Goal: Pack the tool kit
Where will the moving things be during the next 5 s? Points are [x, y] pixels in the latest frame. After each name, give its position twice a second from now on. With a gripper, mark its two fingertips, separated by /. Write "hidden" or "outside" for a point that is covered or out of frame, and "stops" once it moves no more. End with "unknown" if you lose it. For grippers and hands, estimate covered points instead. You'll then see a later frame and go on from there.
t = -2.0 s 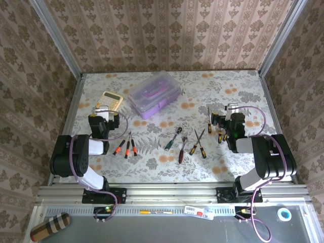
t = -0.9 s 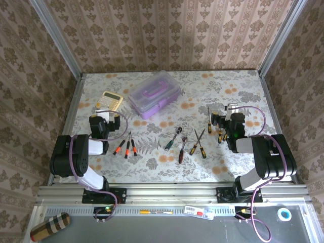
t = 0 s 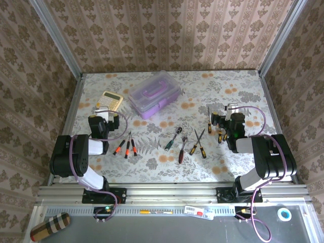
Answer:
purple toolbox with clear lid: [154, 95] [154, 95] [155, 96] [155, 96] [156, 96] [162, 99] [165, 100] [165, 100] [165, 100] [165, 100] [162, 103]
robot's left gripper: [96, 116]/[114, 115] [89, 94]/[109, 93] [83, 88]/[98, 78] [126, 82]/[142, 81] [133, 93]/[148, 93] [143, 103]/[158, 104] [138, 84]/[155, 87] [143, 88]/[160, 92] [149, 92]/[165, 96] [151, 91]/[163, 94] [150, 95]/[162, 98]
robot's right gripper: [216, 113]/[233, 112] [221, 95]/[240, 97] [223, 98]/[237, 106] [206, 108]/[220, 115] [199, 112]/[213, 119] [199, 111]/[213, 118] [199, 111]/[212, 118] [198, 111]/[212, 118] [198, 112]/[212, 119] [197, 112]/[210, 118] [195, 113]/[208, 119]

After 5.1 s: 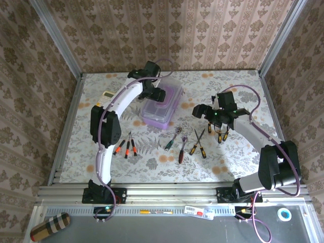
purple toolbox with clear lid: [162, 103] [158, 107] [158, 107] [157, 107] [156, 106] [158, 107] [160, 109] [160, 109] [159, 109] [158, 109] [157, 107]
robot's left gripper: [149, 96]/[160, 99] [144, 100]/[158, 103] [143, 103]/[157, 104] [142, 103]/[155, 103] [143, 102]/[156, 103] [150, 100]/[162, 104] [146, 100]/[161, 105] [143, 102]/[158, 106] [142, 102]/[158, 106] stops
robot's right gripper: [194, 113]/[208, 119] [180, 107]/[188, 115] [176, 105]/[182, 114] [169, 106]/[174, 115] [169, 104]/[173, 114] [177, 105]/[181, 115] [179, 104]/[182, 114] [173, 106]/[175, 115] [171, 106]/[173, 115] [171, 105]/[173, 115] [174, 100]/[177, 110]

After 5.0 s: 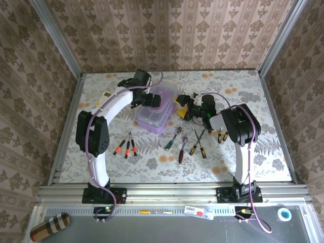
purple toolbox with clear lid: [157, 107] [150, 104] [150, 104] [150, 103] [151, 103] [151, 102] [152, 101] stops
robot's left gripper: [141, 103]/[156, 104] [135, 102]/[150, 101] [136, 102]/[150, 101] [136, 102]/[150, 101] [136, 102]/[150, 101] [136, 100]/[150, 100] [138, 99]/[152, 99] [140, 98]/[154, 98] [138, 95]/[154, 98] [142, 93]/[157, 95] [143, 93]/[154, 95]
robot's right gripper: [174, 100]/[177, 110] [169, 99]/[171, 110] [165, 99]/[166, 109] [163, 98]/[165, 109] [163, 97]/[164, 108] [163, 95]/[164, 107] [167, 93]/[166, 105] [179, 79]/[176, 90] [176, 88]/[177, 98] [175, 93]/[178, 103] [170, 93]/[172, 103]

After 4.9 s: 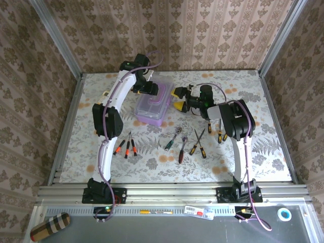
purple toolbox with clear lid: [154, 101] [154, 100] [154, 100] [153, 100] [156, 100] [156, 101] [162, 102] [168, 98] [171, 97] [173, 96] [174, 96]
robot's left gripper: [143, 93]/[154, 95] [143, 93]/[155, 95] [142, 93]/[153, 95] [142, 93]/[153, 95] [144, 93]/[155, 95] [143, 93]/[155, 95] [151, 97]/[162, 98] [156, 93]/[168, 92] [158, 93]/[169, 90] [160, 92]/[171, 89] [161, 93]/[173, 89]
robot's right gripper: [171, 93]/[173, 103] [167, 93]/[168, 104] [167, 91]/[167, 102] [168, 89]/[168, 101] [173, 87]/[173, 100] [192, 64]/[187, 72] [190, 94]/[194, 103] [191, 100]/[197, 109] [184, 96]/[190, 104] [180, 96]/[186, 104] [179, 93]/[185, 102]

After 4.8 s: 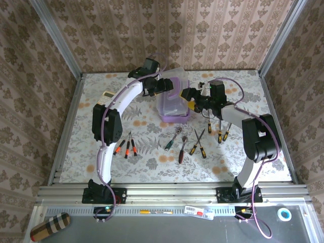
robot's left gripper: [160, 93]/[171, 89] [159, 90]/[172, 85] [137, 104]/[150, 99] [135, 109]/[148, 105] [135, 114]/[148, 110] [131, 116]/[144, 111] [129, 109]/[146, 107] [147, 110]/[165, 118] [149, 103]/[167, 110] [151, 98]/[168, 104] [153, 97]/[165, 101]
robot's right gripper: [179, 95]/[185, 103] [178, 92]/[184, 100] [178, 90]/[184, 98] [171, 87]/[178, 94] [164, 87]/[172, 93] [160, 87]/[169, 93] [159, 87]/[168, 93] [160, 84]/[168, 91] [161, 78]/[168, 88] [162, 78]/[168, 87] [164, 76]/[169, 86]

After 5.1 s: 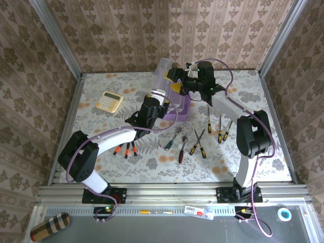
purple toolbox with clear lid: [172, 91] [172, 91] [171, 91] [170, 92] [168, 93] [165, 95] [163, 96] [162, 97] [161, 98] stops
robot's left gripper: [153, 97]/[165, 101] [153, 97]/[164, 101] [152, 97]/[164, 101] [150, 99]/[162, 102] [148, 101]/[160, 104] [146, 103]/[157, 105] [135, 109]/[147, 108] [134, 113]/[144, 112] [131, 117]/[141, 114] [122, 120]/[137, 115] [113, 109]/[129, 103]
robot's right gripper: [165, 76]/[171, 85] [188, 80]/[196, 89] [191, 101]/[198, 105] [187, 106]/[194, 110] [187, 103]/[194, 107] [185, 110]/[190, 112] [186, 110]/[188, 111] [187, 110]/[189, 111] [187, 111]/[189, 112] [186, 110]/[191, 112] [188, 105]/[197, 108]

